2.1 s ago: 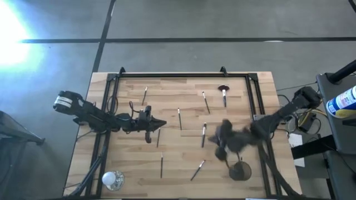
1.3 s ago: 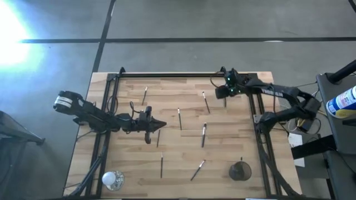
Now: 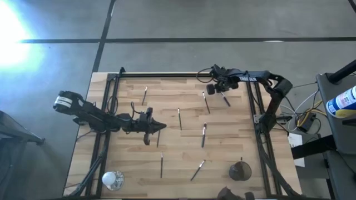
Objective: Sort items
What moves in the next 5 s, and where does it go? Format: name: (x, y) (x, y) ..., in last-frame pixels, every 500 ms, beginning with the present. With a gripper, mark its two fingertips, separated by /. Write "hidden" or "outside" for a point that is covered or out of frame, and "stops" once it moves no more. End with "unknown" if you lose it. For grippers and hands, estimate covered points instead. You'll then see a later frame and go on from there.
fan makeup brush: (224, 97) (214, 107) (199, 118) (185, 128) (175, 130) (173, 126) (176, 122) (177, 122) (190, 126) (225, 138) (231, 150)
robot's left gripper: (167, 126)/(167, 126) (167, 126)/(167, 126) (169, 126)/(169, 127) (175, 133)/(173, 138) (175, 141)/(173, 145) (176, 136)/(176, 137) (177, 131)/(177, 132) (177, 130)/(177, 131) (177, 129)/(177, 134) stops
robot's right gripper: (219, 92)/(219, 92) (213, 94)/(213, 94) (204, 107)/(204, 106) (187, 126)/(187, 126) (176, 132)/(176, 132) (177, 125)/(177, 123) (176, 127)/(178, 119) (170, 122)/(171, 118) (188, 123)/(188, 122) (220, 135)/(220, 134) (237, 155)/(237, 154)

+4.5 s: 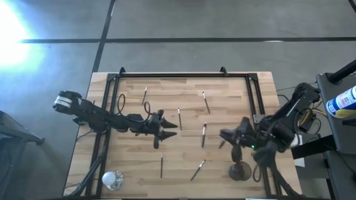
fan makeup brush: (225, 138) (231, 150) (237, 161) (238, 166) stops
robot's left gripper: (177, 127)/(177, 133) (177, 127)/(177, 133) (177, 127)/(177, 133) (177, 127)/(177, 134) (177, 126)/(177, 132) (177, 124)/(177, 130) (177, 124)/(177, 129) (177, 125)/(177, 127) (170, 119)/(170, 120) (160, 122)/(163, 124) (159, 123)/(161, 125)
robot's right gripper: (220, 135)/(220, 134) (237, 155)/(237, 154) (237, 161)/(237, 160) (236, 159)/(236, 159) (236, 160)/(238, 157) (234, 158)/(234, 158) (220, 146)/(220, 145) (216, 137)/(216, 137) (206, 121)/(206, 121) stops

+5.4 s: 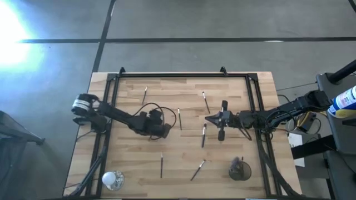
thin black makeup brush: hidden hidden (182, 124) (185, 124) (188, 124) (191, 124) (217, 136) (237, 151) (238, 164) stops
robot's left gripper: (161, 119)/(161, 119) (174, 117)/(174, 117) (181, 120)/(181, 120) (185, 119)/(185, 119) (185, 118)/(185, 118) (183, 115)/(183, 116) (180, 115)/(180, 118) stops
robot's right gripper: (205, 118)/(205, 118) (205, 120)/(205, 120) (196, 125)/(196, 123) (186, 124)/(187, 118) (180, 123)/(180, 119) (186, 122)/(186, 121) (214, 129)/(214, 129) (232, 146)/(232, 146) (237, 161)/(237, 160) (237, 163)/(237, 163) (239, 166)/(240, 164)

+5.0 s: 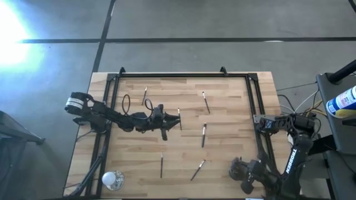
thick black makeup brush: (204, 135) (204, 135) (204, 135) (204, 135) (204, 135) (206, 132) hidden (182, 123) (176, 125) stops
robot's left gripper: (180, 117)/(181, 120) (177, 121)/(177, 121) (175, 123)/(175, 123) (175, 123)/(175, 123) (175, 123)/(175, 123) (175, 123)/(175, 123) (173, 123)/(173, 124) (175, 127)/(175, 131) (177, 129)/(176, 133) stops
robot's right gripper: (239, 166)/(240, 164) (232, 149)/(232, 149) (211, 131)/(212, 131) (204, 128)/(210, 126) (202, 126)/(206, 125) (203, 124)/(203, 124) (193, 115)/(193, 115) (178, 114)/(178, 114) (173, 117)/(173, 117) (173, 117)/(173, 117) (181, 122)/(182, 117)

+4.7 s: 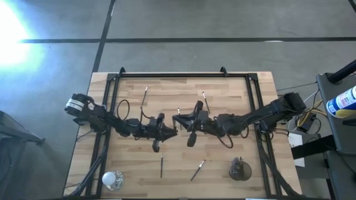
thick black makeup brush: (175, 124) (175, 124) (175, 124) (180, 124) (198, 137) (220, 153) (238, 166) stops
robot's left gripper: (178, 132)/(177, 133) (178, 132)/(178, 133) (178, 132)/(178, 133) (178, 131)/(178, 133) (178, 128)/(178, 133) (179, 128)/(179, 133) (179, 127)/(179, 133) (179, 128)/(179, 133) (178, 127)/(179, 132) (178, 126)/(179, 131) (178, 124)/(178, 125)
robot's right gripper: (175, 118)/(175, 116) (178, 125)/(179, 118) (171, 123)/(173, 118) (174, 120)/(175, 119) (205, 125)/(205, 124) (227, 148)/(228, 147) (237, 161)/(238, 160) (239, 160)/(240, 159) (240, 162)/(241, 161) (242, 165)/(244, 162) (235, 154)/(235, 154)

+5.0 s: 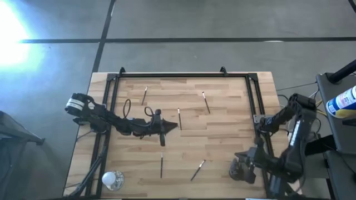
slim makeup brush with silver ferrule: (206, 103) (206, 103) (206, 103) (206, 103) (205, 104) (205, 105) (202, 108) (191, 116) stops
robot's left gripper: (178, 124)/(178, 125) (176, 123)/(176, 123) (172, 120)/(172, 120) (170, 120)/(170, 120) (170, 120)/(170, 120) (170, 120)/(170, 120) (170, 119)/(170, 119) (180, 122)/(180, 125) (186, 122)/(186, 127) (189, 123)/(189, 128) (191, 126)/(191, 126)
robot's right gripper: (235, 154)/(235, 154) (209, 141)/(209, 141) (202, 106)/(202, 106) (203, 99)/(205, 98) (202, 93)/(206, 92) (203, 94)/(203, 93) (195, 96)/(195, 96) (189, 105)/(189, 105) (189, 108)/(189, 108) stops

